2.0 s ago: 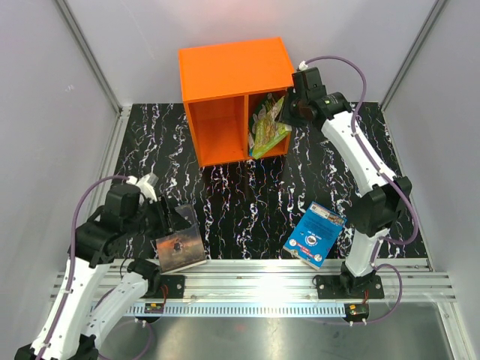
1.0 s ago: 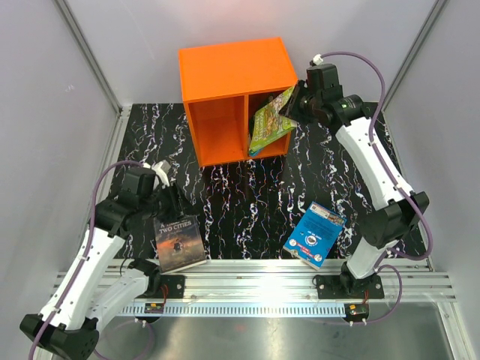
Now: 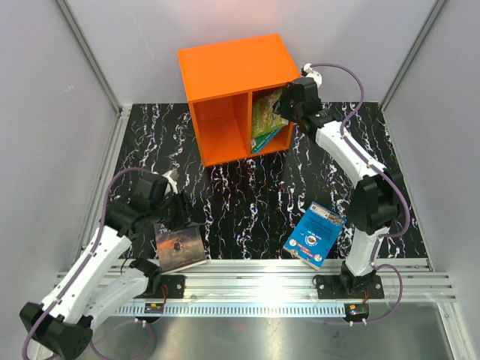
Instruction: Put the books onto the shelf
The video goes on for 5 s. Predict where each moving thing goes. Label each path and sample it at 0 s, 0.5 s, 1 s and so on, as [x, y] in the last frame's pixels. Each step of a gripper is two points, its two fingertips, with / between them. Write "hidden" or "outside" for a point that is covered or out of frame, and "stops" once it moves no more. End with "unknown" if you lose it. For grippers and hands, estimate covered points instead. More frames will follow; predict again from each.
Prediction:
dark A Tale of Two Cities book: [179, 239] [179, 239] [179, 239] [179, 239] [179, 239] [179, 239] [181, 239] [184, 239] [195, 239] [208, 223] [221, 205]
robot's left gripper: [197, 224]/[203, 221] [210, 225]/[216, 223] [210, 225]/[216, 223] [183, 231]/[205, 224] [145, 243]/[168, 226] [148, 250]/[169, 231] [161, 248]/[180, 230] [164, 248]/[183, 231] [170, 223]/[189, 209] [193, 219]/[204, 206] [207, 202]/[208, 194]
robot's right gripper: [276, 106]/[285, 110] [275, 101]/[295, 112] [282, 103]/[304, 115] [288, 137]/[309, 147] [231, 215]/[250, 221] [198, 219]/[216, 224] [186, 222]/[202, 228] [195, 225]/[199, 227] [202, 229]/[206, 229] [227, 212]/[231, 212] [240, 188]/[244, 190]

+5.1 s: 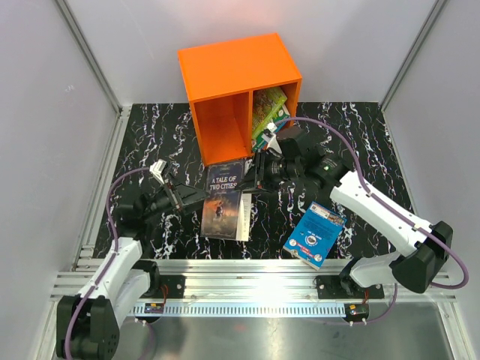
dark A Tale of Two Cities book: [225, 200] [230, 194] [235, 186] [238, 170] [239, 163] [236, 165] [234, 152] [240, 127] [251, 82] [268, 59] [274, 60]
robot's left gripper: [208, 201]/[209, 193] [220, 195]/[220, 191] [227, 188]/[227, 187] [227, 168]/[227, 167] [225, 160]/[224, 159] [220, 164]/[219, 164] [219, 148]/[218, 147] [212, 153]/[212, 152] [196, 166]/[207, 159] [190, 191]/[203, 184] [199, 185]/[213, 176]
robot's right gripper: [236, 188]/[240, 190] [233, 180]/[236, 182] [236, 172]/[252, 179] [258, 185]/[279, 191] [244, 178]/[249, 189] [248, 183]/[249, 194] [252, 176]/[247, 188] [246, 168]/[245, 170] [261, 91]/[263, 93] [276, 63]/[277, 67] [283, 52]/[285, 71]

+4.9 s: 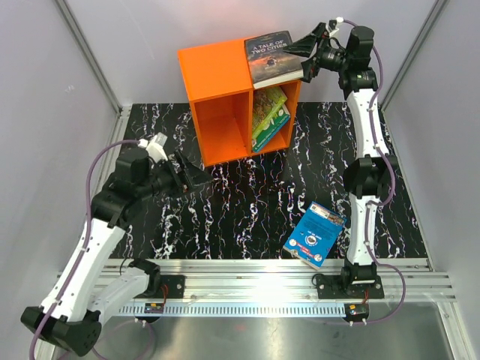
dark A Tale of Two Cities book: [273, 59] [282, 61] [288, 63] [281, 61] [278, 59] [283, 58] stops
blue paperback book: [314, 235] [314, 235] [314, 235] [314, 235] [314, 235] [314, 235] [314, 235] [312, 233] [308, 229] [303, 226] [291, 218]
robot's left gripper: [198, 185]/[212, 177] [205, 180]/[218, 172] [206, 180]/[219, 172] [205, 185]/[217, 177] [203, 189]/[215, 182] [205, 191]/[217, 184] [236, 210]/[251, 208] [276, 228]/[294, 229] [279, 233]/[297, 234] [272, 230]/[289, 230] [261, 227]/[278, 225]
robot's right gripper: [283, 51]/[284, 70] [295, 60]/[306, 75] [294, 69]/[312, 81] [275, 69]/[298, 77] [280, 63]/[303, 72] [314, 70]/[340, 80] [319, 184]/[339, 203] [313, 230]/[325, 254] [322, 210]/[342, 229] [316, 226]/[335, 244] [295, 210]/[302, 215]

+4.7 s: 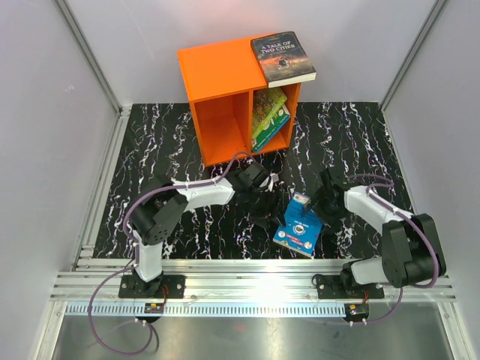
blue paperback book: [301, 224] [282, 213] [281, 208] [284, 209] [286, 214] [288, 214] [289, 214] [293, 211] [296, 202] [303, 175] [308, 147]
robot's left gripper: [267, 227]/[285, 226] [260, 230]/[276, 227] [252, 233]/[267, 228] [248, 221]/[258, 211] [254, 220]/[263, 209] [271, 211]/[274, 197] [275, 210]/[276, 206] [275, 212]/[276, 209] [286, 186]/[287, 184] [285, 170]/[287, 167] [289, 138]/[289, 135]
robot's right gripper: [304, 217]/[320, 231] [295, 208]/[295, 208] [291, 201]/[291, 201] [292, 200]/[292, 200] [293, 201]/[293, 201] [287, 189]/[287, 189] [284, 202]/[284, 202] [286, 185]/[303, 203] [293, 203]/[311, 222] [302, 188]/[312, 208] [300, 164]/[306, 185]

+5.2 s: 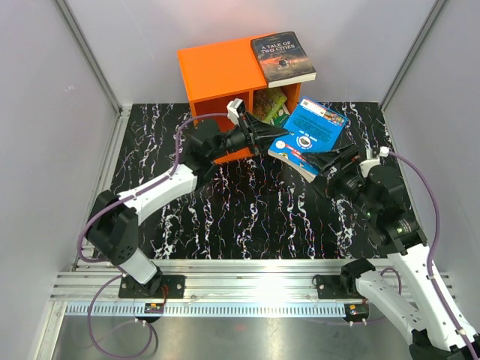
blue paperback book: [308, 138] [306, 139] [294, 117] [284, 107] [281, 112] [286, 82] [288, 49] [277, 52] [273, 55] stops
robot's left gripper: [288, 134]/[287, 130] [284, 138]/[283, 135] [273, 128]/[275, 125] [269, 124]/[271, 122] [269, 133]/[272, 130] [255, 131]/[266, 125] [224, 161]/[236, 156] [216, 163]/[229, 158] [215, 163]/[228, 157] [215, 164]/[228, 158] [204, 175]/[217, 169]
robot's right gripper: [303, 154]/[306, 175] [310, 152]/[310, 156] [304, 127]/[305, 131] [296, 106]/[301, 114] [301, 115]/[303, 120] [307, 73]/[310, 78] [299, 29]/[300, 34] [289, 41]/[294, 51] [301, 26]/[319, 45] [300, 30]/[301, 30] [225, 69]/[225, 69]

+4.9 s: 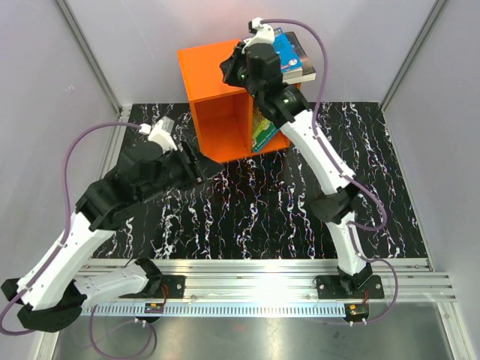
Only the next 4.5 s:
blue paperback book: [272, 56] [272, 56] [278, 55] stops
robot's left gripper: [210, 172]/[222, 166] [183, 186]/[195, 180] [178, 190]/[192, 182] [182, 189]/[196, 181] [176, 187]/[197, 177] [159, 187]/[188, 177] [153, 190]/[179, 185] [138, 191]/[162, 182] [133, 184]/[157, 176] [141, 177]/[165, 173]
robot's right gripper: [222, 65]/[222, 65] [234, 70]/[234, 70] [252, 65]/[252, 65] [249, 66]/[255, 67] [181, 97]/[208, 88] [274, 159]/[301, 154] [318, 188]/[346, 193] [327, 202]/[353, 209] [309, 198]/[336, 203] [302, 195]/[328, 199]

